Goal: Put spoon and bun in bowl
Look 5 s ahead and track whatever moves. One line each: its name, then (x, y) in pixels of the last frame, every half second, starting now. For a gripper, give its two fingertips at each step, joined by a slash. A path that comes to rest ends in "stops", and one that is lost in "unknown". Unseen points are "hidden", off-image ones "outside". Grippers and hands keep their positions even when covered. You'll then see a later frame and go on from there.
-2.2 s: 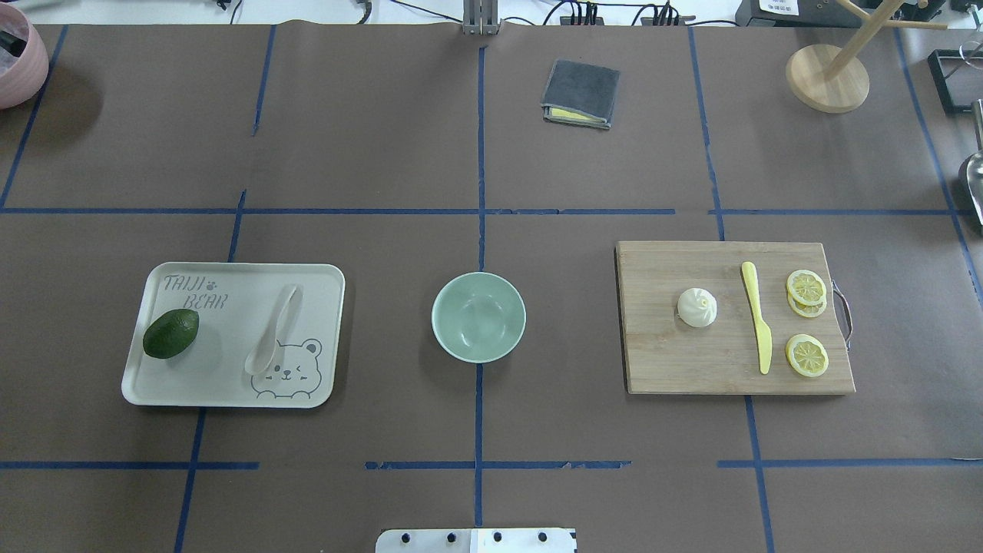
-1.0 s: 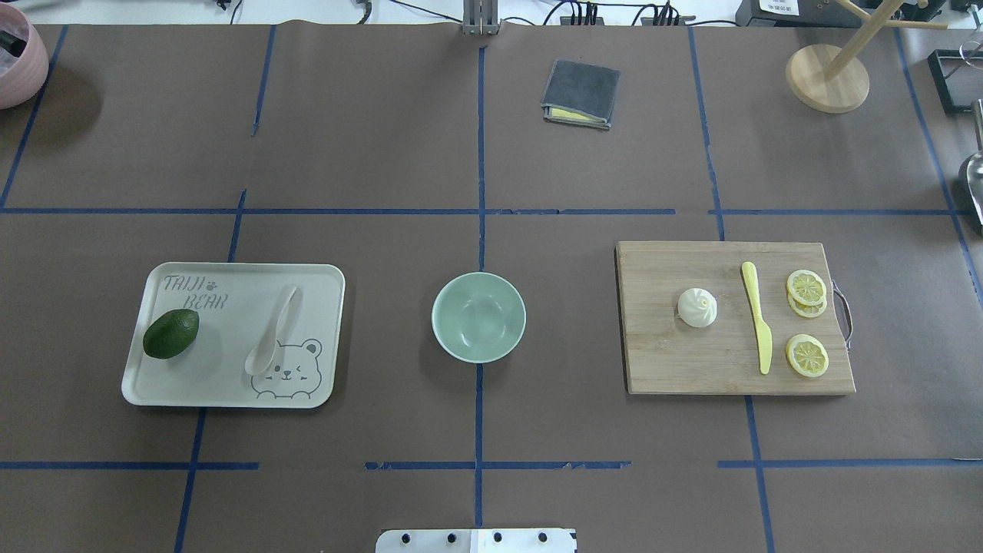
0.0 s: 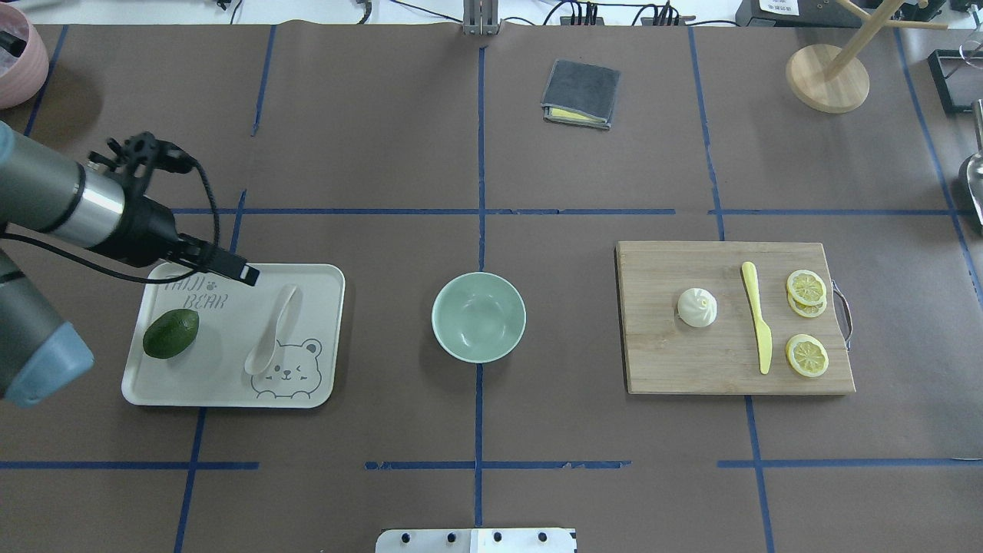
white ceramic spoon: (270, 335) (270, 335) (270, 335) (270, 335) (283, 334) (360, 329) (433, 322) (480, 309) (477, 304) stops
robot's left gripper: (191, 262)/(231, 276) (257, 288)/(305, 302) (262, 297)/(311, 312) (265, 301)/(307, 314) (277, 306)/(297, 312) (310, 299)/(320, 300) (433, 296)/(444, 295) (480, 280)/(491, 280) (470, 267)/(498, 268) (412, 246)/(456, 253) (294, 238)/(337, 248)
robot's right gripper: outside outside outside outside outside outside outside outside outside (958, 243)/outside (788, 273)/(837, 273)

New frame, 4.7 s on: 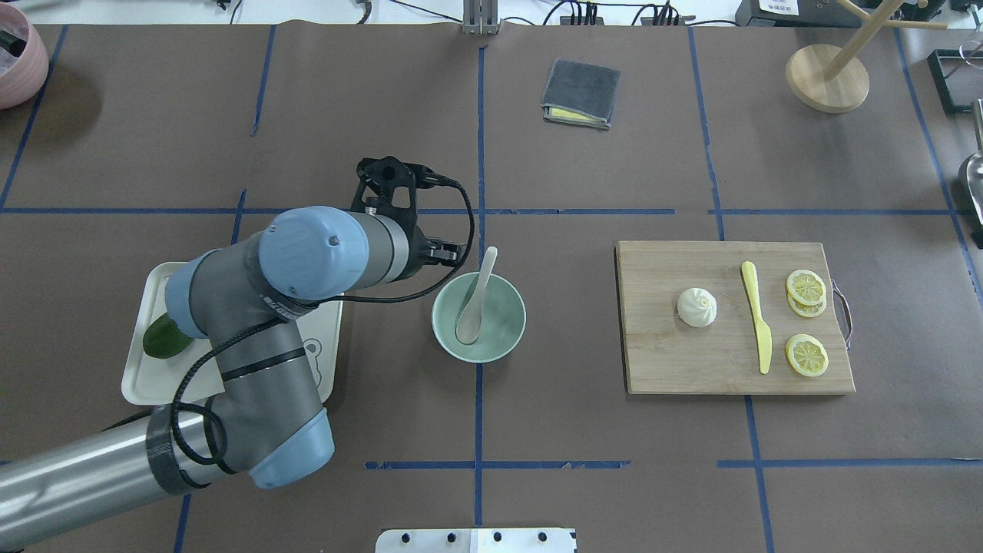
white steamed bun: (697, 307) (697, 307) (697, 307) (697, 307) (697, 307) (673, 307) (605, 307) (537, 306) (488, 317) (474, 335) (465, 336)
robot's left gripper: (382, 241)/(425, 249) (272, 234)/(316, 246) (256, 231)/(305, 244) (253, 229)/(307, 243) (252, 229)/(307, 242) (250, 229)/(306, 242) (204, 229)/(263, 243) (184, 234)/(245, 248) (188, 236)/(249, 251) (188, 239)/(250, 251) (172, 247)/(233, 263)
robot's right gripper: (908, 252)/(952, 246) (751, 284)/(801, 284) (682, 298)/(737, 296) (674, 304)/(729, 302) (675, 310)/(723, 308) (677, 308)/(690, 307) (567, 314)/(582, 317) (485, 310)/(501, 317) (474, 296)/(508, 312) (468, 294)/(509, 315) (574, 274)/(629, 303)

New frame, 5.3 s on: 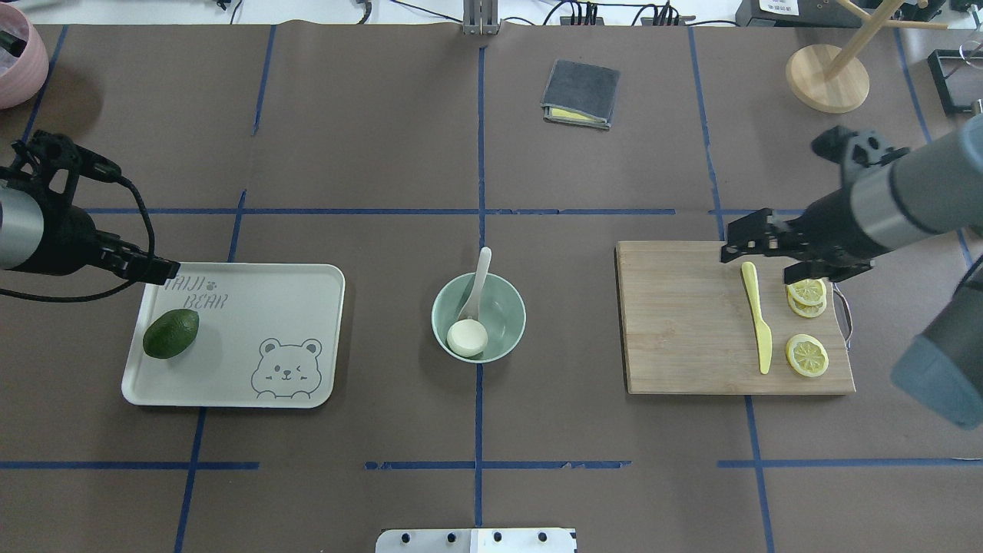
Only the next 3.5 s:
robot's left gripper: (135, 249)/(191, 274) (13, 207)/(63, 239) outside outside outside outside outside outside
robot's right gripper: (725, 256)/(783, 275) (954, 251)/outside outside outside outside outside outside outside

